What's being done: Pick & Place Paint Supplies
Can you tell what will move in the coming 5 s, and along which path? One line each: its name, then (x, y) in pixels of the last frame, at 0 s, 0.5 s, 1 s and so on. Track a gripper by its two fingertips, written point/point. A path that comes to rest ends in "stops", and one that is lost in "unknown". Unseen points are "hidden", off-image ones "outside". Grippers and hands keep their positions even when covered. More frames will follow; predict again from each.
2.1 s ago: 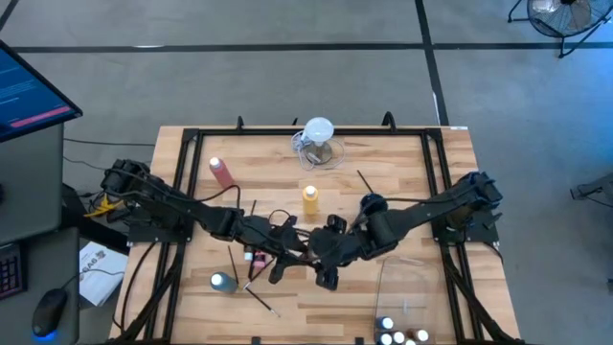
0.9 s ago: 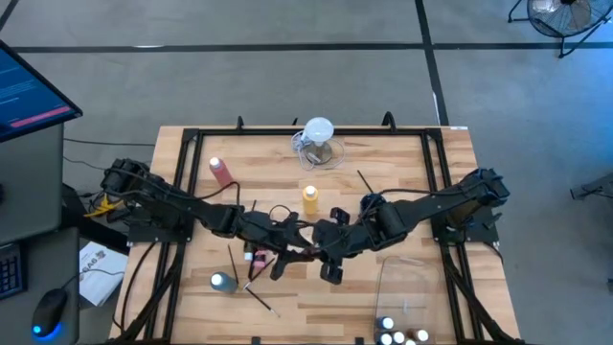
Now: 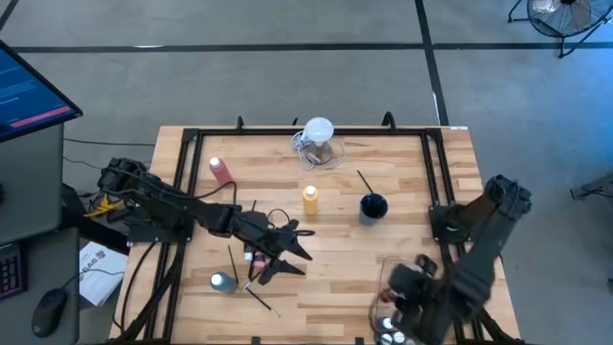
brown paint bottle: (392, 295) (408, 324) hidden hidden hidden hidden hidden hidden hidden hidden hidden
robot's right gripper: (391, 297)/(395, 288) (413, 323)/(418, 315) (399, 318)/(404, 309) (402, 321)/(407, 312) (399, 319)/(403, 311) (399, 322)/(404, 314) (399, 304)/(404, 296) (401, 312)/(405, 304) (401, 312)/(405, 303) (398, 299)/(403, 291) (399, 313)/(404, 304)

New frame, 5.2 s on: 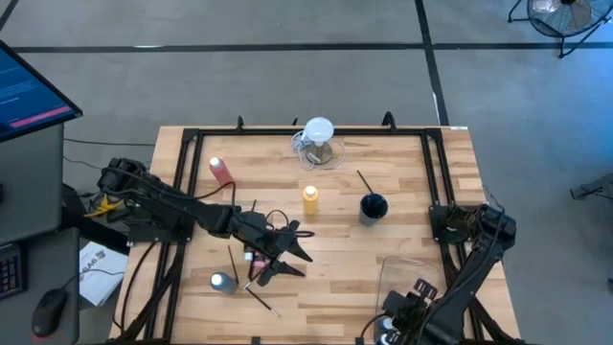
robot's left gripper: (311, 264)/(306, 275) (311, 264)/(306, 275) (311, 264)/(306, 275) (311, 264)/(306, 275) (311, 264)/(306, 275) (311, 264)/(306, 275) (301, 288)/(294, 299) (289, 311)/(281, 324) (289, 257)/(290, 270) (266, 240)/(270, 248) (256, 250)/(259, 253)
robot's right gripper: (398, 313)/(403, 305) (397, 317)/(402, 308) (396, 317)/(402, 307) (395, 319)/(402, 307) (399, 318)/(407, 304) (401, 317)/(408, 302) (391, 315)/(395, 299) (373, 312)/(370, 293) (343, 273)/(337, 254) (329, 271)/(317, 258) (351, 268)/(341, 254)

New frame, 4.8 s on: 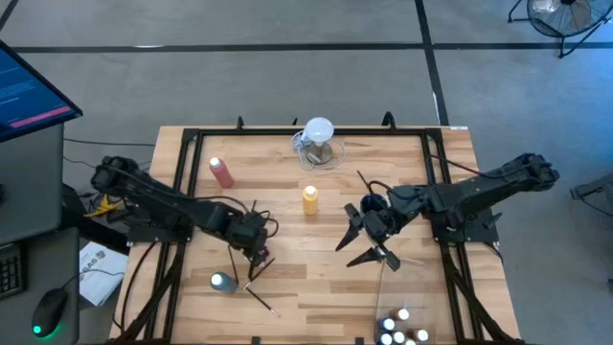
magenta paint bottle: (261, 252) hidden hidden hidden hidden hidden hidden hidden (266, 252) (289, 270) (291, 269)
robot's left gripper: (252, 244)/(257, 249) (266, 259)/(269, 263) (263, 265)/(263, 266) (271, 266)/(272, 267) (251, 251)/(261, 261) (254, 256)/(263, 266) (251, 256)/(260, 265) (253, 260)/(257, 265) (260, 255)/(263, 259) (277, 279)/(278, 285) (280, 278)/(281, 284)
robot's right gripper: (347, 267)/(337, 253) (350, 269)/(341, 254) (352, 270)/(342, 256) (352, 270)/(342, 256) (352, 270)/(342, 256) (351, 270)/(342, 256) (351, 270)/(342, 256) (351, 270)/(342, 256) (352, 271)/(342, 257) (339, 283)/(329, 268) (316, 270)/(309, 255)

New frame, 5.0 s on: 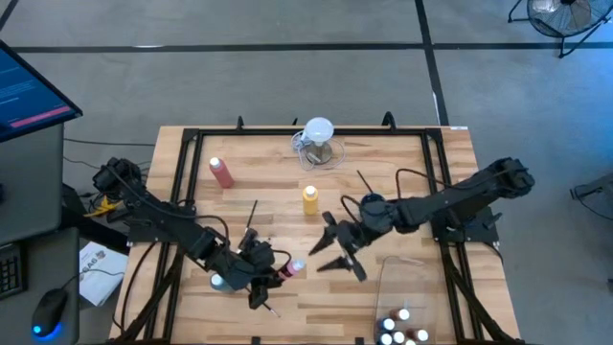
magenta paint bottle: (291, 269) (292, 268) (293, 267) (297, 260) (301, 257) (304, 254) (304, 255) (307, 258) (336, 272) (382, 292) (402, 315)
robot's left gripper: (280, 278)/(281, 284) (281, 277)/(282, 282) (282, 276)/(283, 281) (289, 265)/(290, 271) (290, 266)/(291, 271) (293, 263)/(294, 268) (293, 265)/(294, 270) (285, 279)/(285, 289) (271, 289)/(269, 305) (274, 284)/(271, 300) (272, 291)/(268, 308)
robot's right gripper: (316, 270)/(309, 255) (302, 263)/(297, 248) (303, 272)/(296, 249) (302, 271)/(296, 247) (301, 267)/(297, 247) (302, 267)/(298, 248) (301, 261)/(299, 252) (302, 263)/(300, 254) (330, 274)/(330, 264) (395, 298)/(399, 288) (421, 318)/(427, 311)

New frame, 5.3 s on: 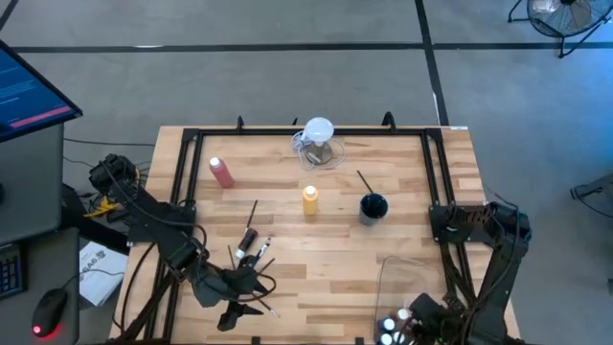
robot's left gripper: (268, 296)/(263, 313) (267, 301)/(262, 318) (268, 305)/(262, 321) (265, 308)/(259, 325) stops

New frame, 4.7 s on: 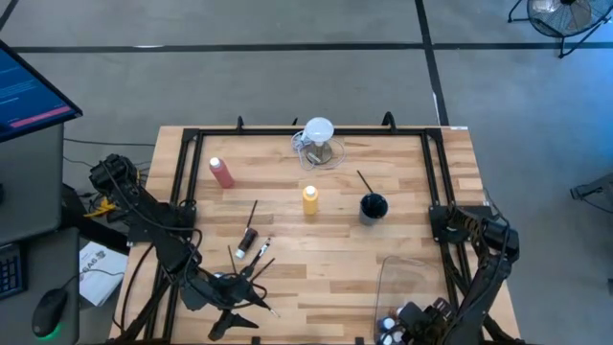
robot's left gripper: (265, 311)/(258, 328) (265, 311)/(258, 328) (265, 311)/(258, 328) (265, 311)/(258, 328) (266, 312)/(258, 329) (269, 311)/(261, 328) (281, 286)/(275, 304) (272, 300)/(265, 317) (271, 302)/(263, 320) stops
robot's right gripper: (409, 329)/(420, 317) (407, 326)/(418, 314) (406, 322)/(417, 310) (399, 293)/(412, 283) (391, 299)/(403, 288) (371, 343)/(378, 327) (390, 308)/(396, 301) (404, 290)/(404, 290) (405, 280)/(405, 280) (404, 298)/(404, 298) (396, 307)/(396, 307)

